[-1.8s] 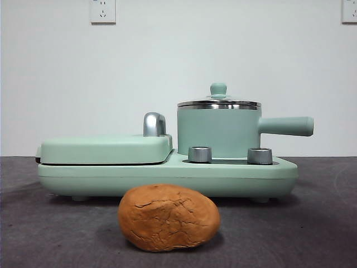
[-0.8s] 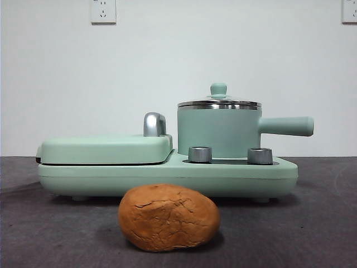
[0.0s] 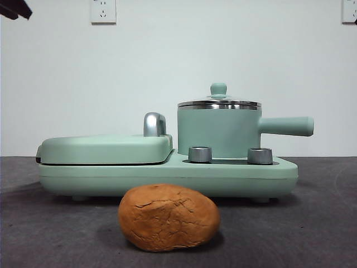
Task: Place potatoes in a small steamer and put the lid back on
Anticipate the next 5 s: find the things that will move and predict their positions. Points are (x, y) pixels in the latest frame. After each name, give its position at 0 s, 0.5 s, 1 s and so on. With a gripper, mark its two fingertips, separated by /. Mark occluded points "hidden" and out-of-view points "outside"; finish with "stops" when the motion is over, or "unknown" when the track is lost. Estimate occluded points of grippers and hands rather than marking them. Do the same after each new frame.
glass lid with green knob: (219, 99) (219, 99) (219, 99) (219, 99) (219, 99) (219, 99) (219, 99) (220, 99) (215, 86) (178, 72) (129, 56)
left gripper: (16, 18)/(30, 16) (62, 8)/(79, 4) (130, 37)/(150, 30) (178, 66)/(198, 60) (204, 82)/(224, 76) (212, 88)/(229, 84) (215, 91)/(228, 88) (215, 91)/(228, 88) (211, 75)/(223, 72) (173, 55)/(187, 55) (126, 37)/(141, 37)
right gripper: outside (353, 20)/(356, 24) (352, 19)/(356, 23) (351, 19)/(356, 23) (351, 20)/(355, 25) (349, 23)/(354, 28) (348, 25)/(353, 30) (348, 25)/(353, 30) (348, 25)/(353, 30) (344, 24)/(349, 29) (301, 33)/(313, 34)

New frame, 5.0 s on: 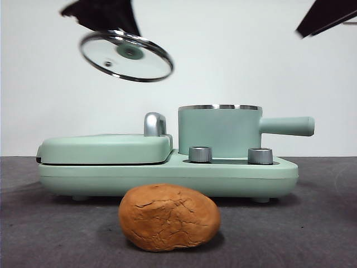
glass lid with green knob: (127, 55) (58, 42) (41, 30) (39, 30) (38, 30) (38, 30) (38, 30) (38, 30) (38, 30) (38, 30) (60, 29)
brown potato: (168, 218) (168, 218) (168, 218) (168, 218) (161, 161) (199, 98) (233, 57) (219, 90) hidden hidden hidden
left gripper: (124, 36)/(139, 36) (59, 22)/(76, 22) (43, 9)/(61, 10) (41, 9)/(59, 10) (40, 9)/(58, 11) (40, 9)/(58, 11) (40, 9)/(58, 11) (40, 9)/(58, 11) (40, 9)/(58, 11) (40, 9)/(58, 11) (61, 8)/(78, 8)
right gripper: (299, 33)/(311, 35) (238, 88)/(246, 89) (182, 158)/(197, 152) (170, 219)/(190, 203) (159, 161)/(183, 155) (194, 92)/(222, 93) (225, 49)/(254, 52) (211, 94)/(233, 94) (207, 126)/(228, 125) (248, 48)/(279, 54) outside

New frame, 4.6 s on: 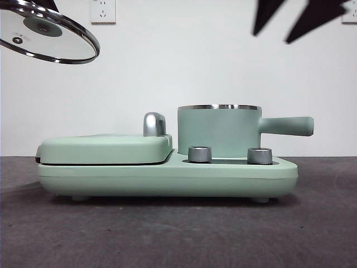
glass lid with green knob: (38, 30) (63, 29) (134, 51) (197, 77) (216, 92) (220, 99) stops
left gripper: (40, 9)/(58, 11) (64, 8)/(81, 7) (131, 35)/(146, 32) (192, 65)/(205, 61) (211, 82)/(223, 79) (213, 90)/(227, 87) (159, 84)/(176, 77) (68, 84)/(88, 74) (23, 79)/(34, 73) (19, 73)/(25, 69) outside
right gripper: (255, 34)/(287, 42) outside outside outside outside outside outside (317, 80)/(340, 86) (298, 94)/(312, 98) (297, 90)/(302, 93) (295, 86)/(300, 90)

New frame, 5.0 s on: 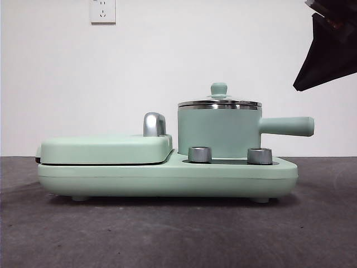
right gripper: (295, 87)/(300, 90) (294, 86)/(299, 90) (293, 84)/(298, 88) (311, 74)/(316, 78) (340, 63)/(345, 67) outside outside outside outside outside outside

